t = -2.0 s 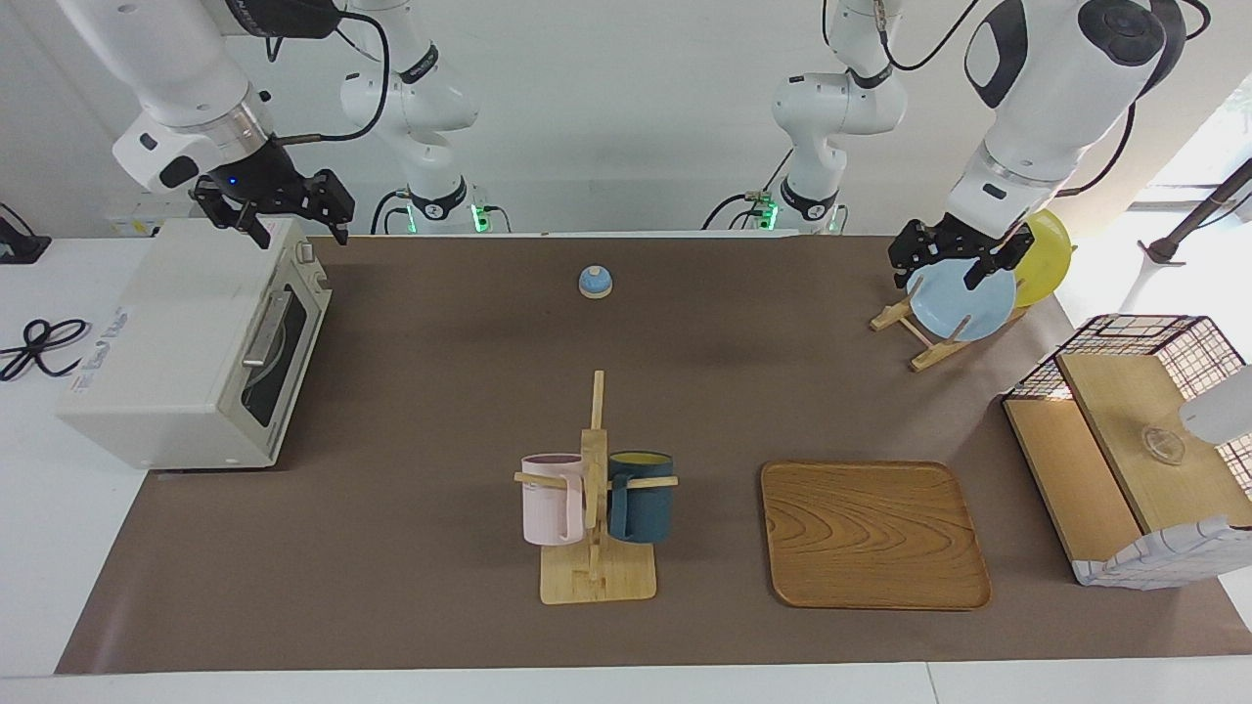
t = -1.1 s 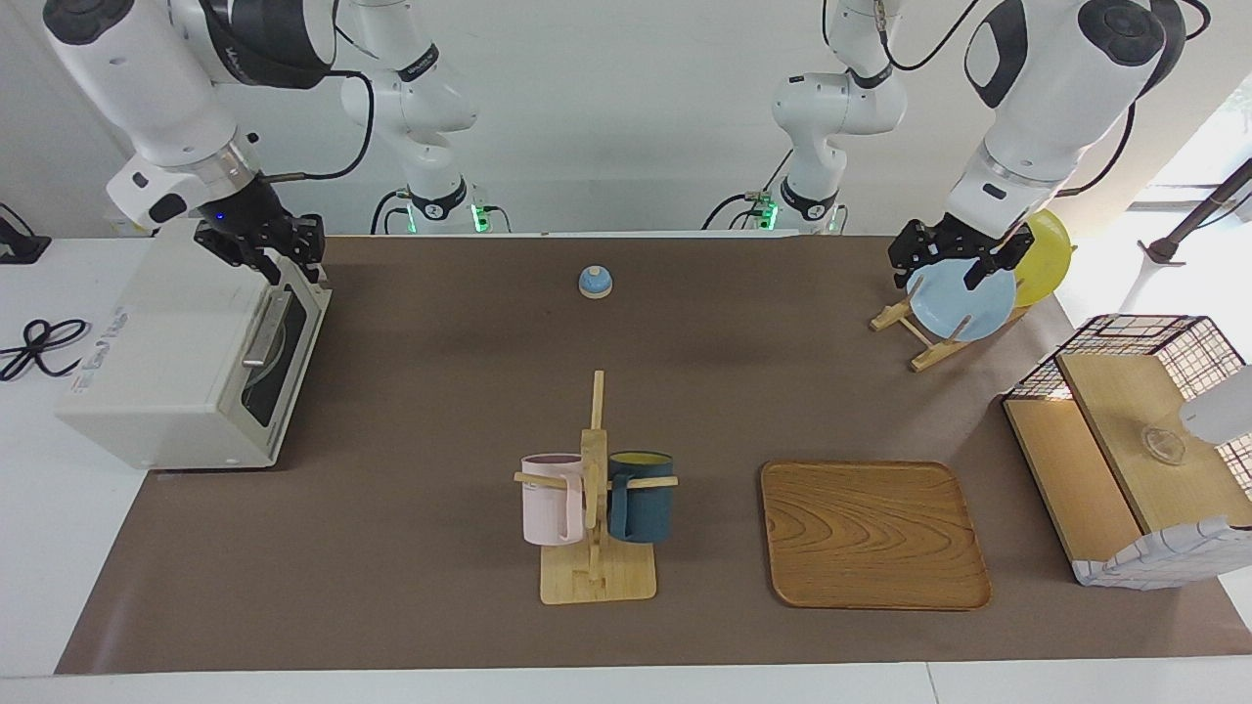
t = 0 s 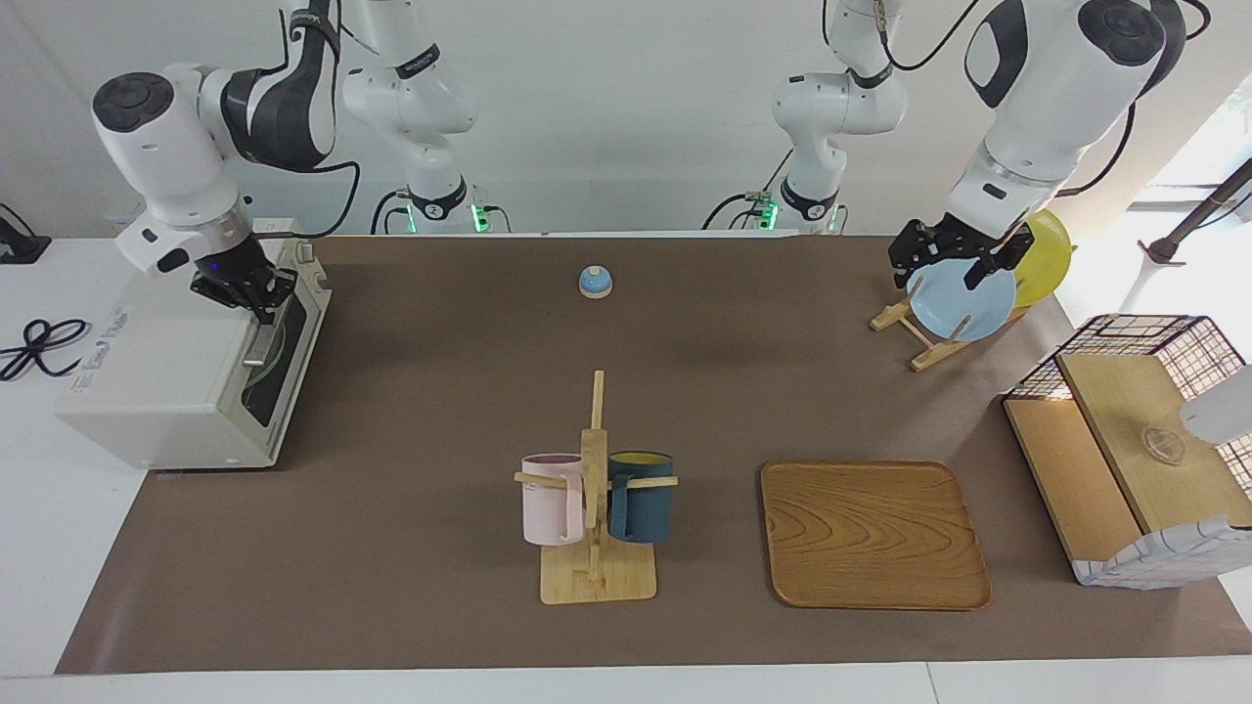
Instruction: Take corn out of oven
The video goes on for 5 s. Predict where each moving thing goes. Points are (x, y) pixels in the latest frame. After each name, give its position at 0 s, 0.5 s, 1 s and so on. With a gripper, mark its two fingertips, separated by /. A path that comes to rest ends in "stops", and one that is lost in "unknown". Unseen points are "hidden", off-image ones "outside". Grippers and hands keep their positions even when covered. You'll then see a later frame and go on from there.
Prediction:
oven door with glass window: (278, 358) (278, 358) (284, 357) (304, 359) (329, 368) (338, 378) stops
yellow corn cob: hidden hidden hidden hidden (260, 344) (273, 344) (278, 345) stops
robot's right gripper: (267, 319)/(267, 319) (271, 324)/(272, 324) (280, 327)/(281, 327) (331, 342)/(331, 342) (380, 377)/(381, 377) (393, 390)/(393, 390) (396, 395)/(397, 395) (415, 395)/(415, 395) (366, 366)/(383, 365) (336, 359)/(358, 358) (329, 353)/(351, 352)

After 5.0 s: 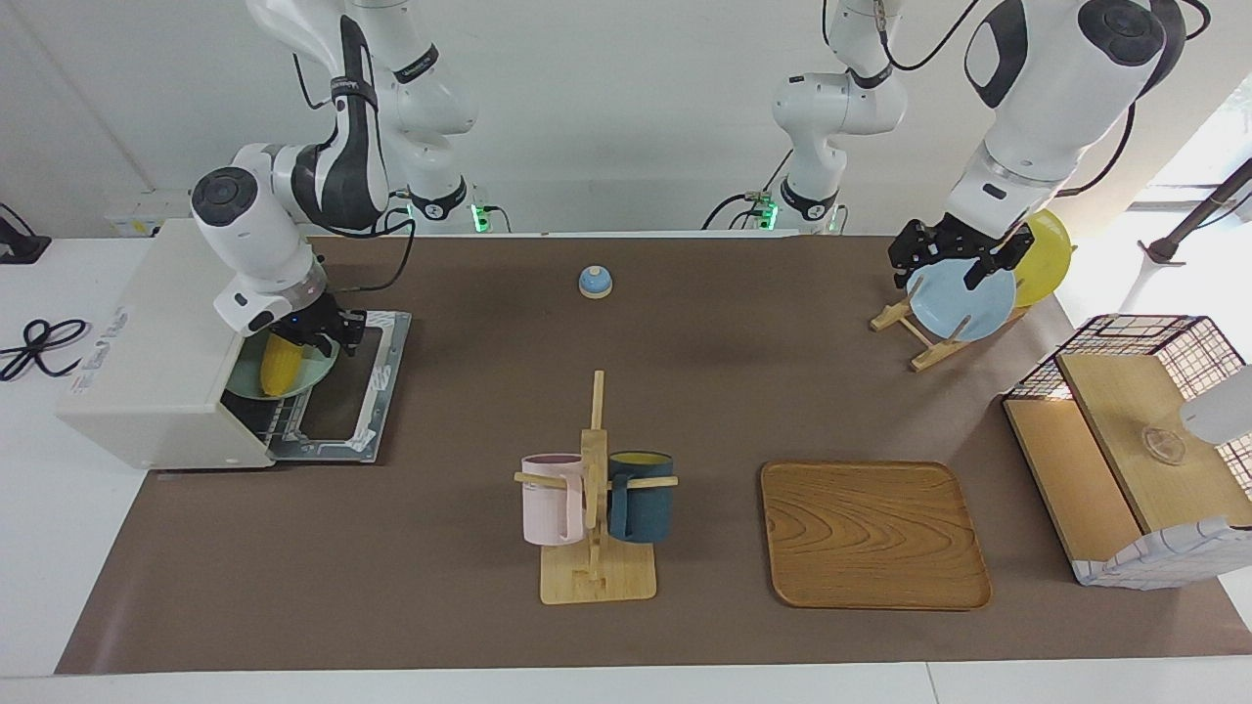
pale green plate: (280, 356) (280, 356) (302, 358) (399, 361) (511, 347) (593, 356) (622, 372) stops
yellow corn cob: (284, 348) (284, 348) (306, 351) (391, 354) (482, 347) (567, 354) (595, 367) (616, 373) stops
robot's left gripper: (904, 284)/(969, 284) (904, 284)/(969, 284) (904, 284)/(969, 284) (904, 284)/(969, 284) (904, 284)/(969, 284) (904, 284)/(969, 284) (904, 284)/(969, 284) (904, 284)/(969, 284) (891, 283)/(957, 284) (771, 295)/(834, 301) (651, 340)/(706, 350)
robot's right gripper: (329, 353)/(351, 352) (320, 351)/(341, 351) (336, 352)/(339, 352) (456, 344)/(457, 344) (556, 339)/(558, 339) (645, 358)/(646, 359) (673, 375)/(675, 375) (658, 380)/(684, 382) (490, 381)/(524, 386) (441, 400)/(469, 403) (425, 394)/(448, 397)

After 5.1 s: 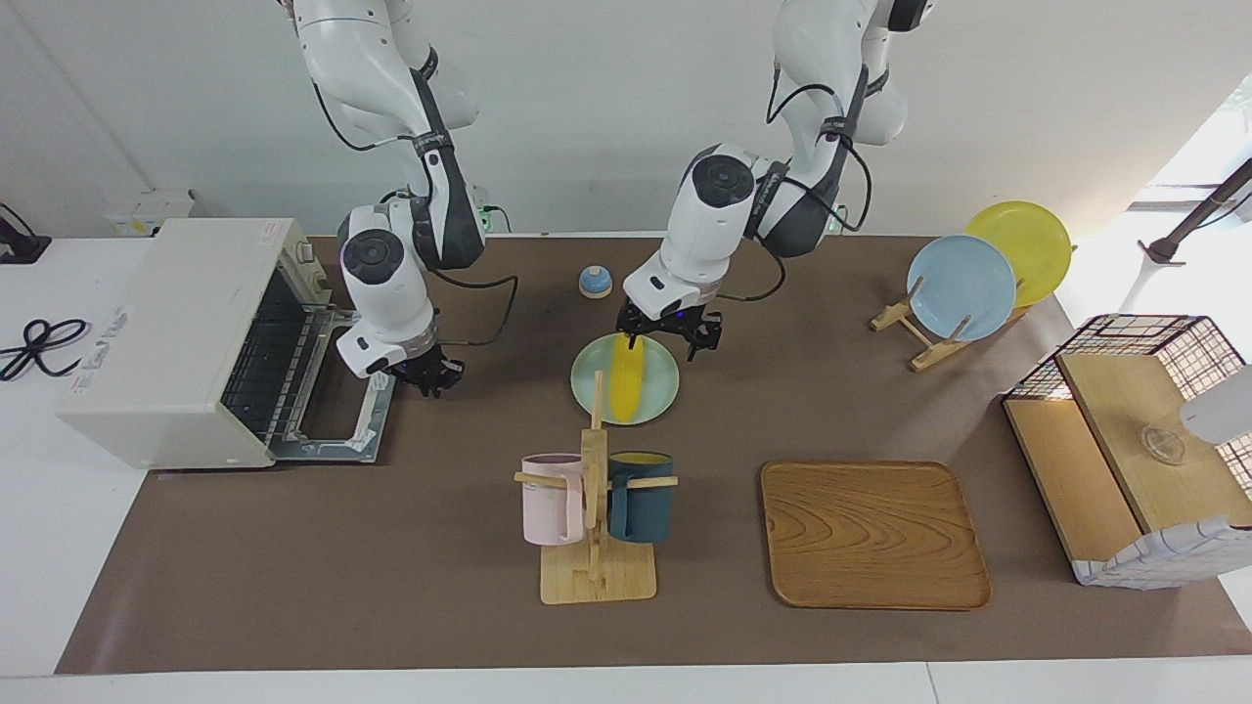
oven door with glass window: (342, 383) (342, 383) (333, 374) (307, 362) (280, 358) stops
yellow corn cob: (624, 375) (624, 375) (624, 375) (645, 383) (730, 411) (831, 470) (850, 522) (852, 531) stops
robot's left gripper: (634, 350)/(688, 360) (602, 371)/(652, 380) (598, 372)/(646, 380) (614, 380)/(643, 384) (715, 406)/(749, 405) (827, 463)/(861, 462) (833, 522)/(866, 523) (835, 526)/(868, 526) (828, 525)/(871, 526) (848, 507)/(907, 508) (922, 403)/(988, 399)
robot's right gripper: (426, 393)/(437, 395) (411, 393)/(411, 393) (392, 383)/(392, 383) (328, 342)/(328, 342) (278, 329)/(280, 329) (273, 305)/(302, 302) (299, 288)/(365, 282) (312, 288)/(381, 281) stops

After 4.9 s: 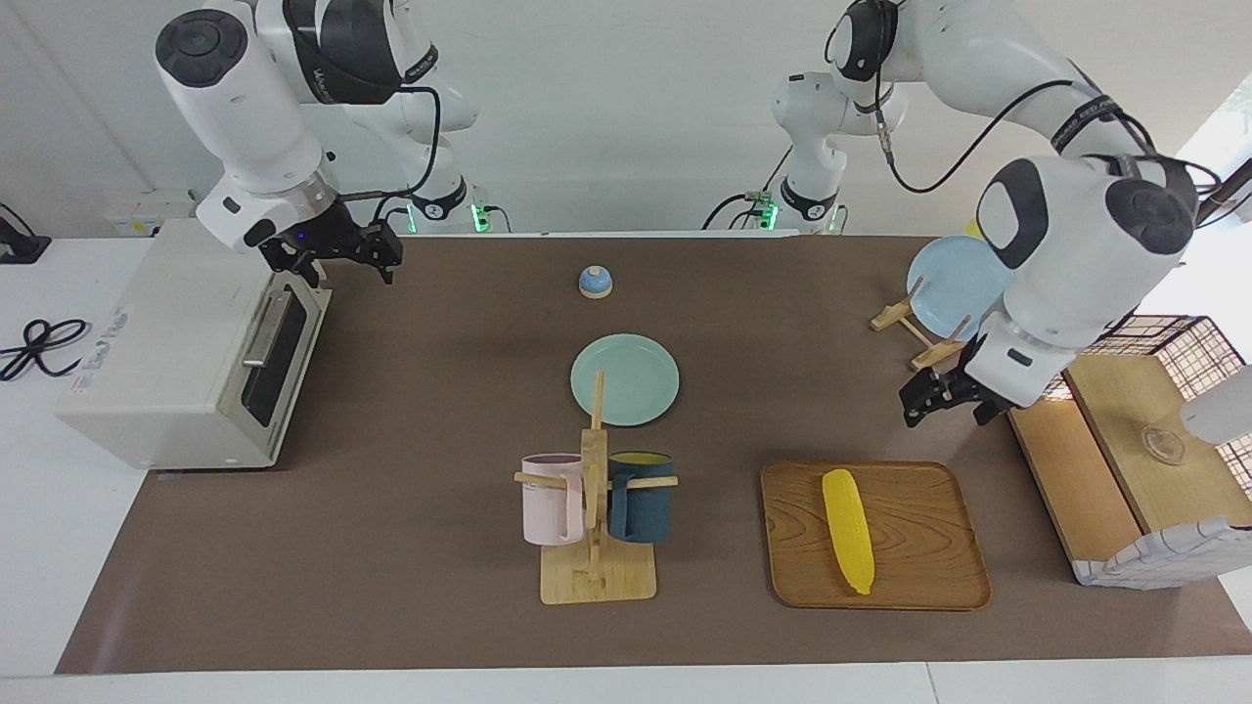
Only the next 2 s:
robot's left gripper: (915, 423)/(980, 420) (938, 307)/(1002, 303) (915, 277)/(975, 273) stops

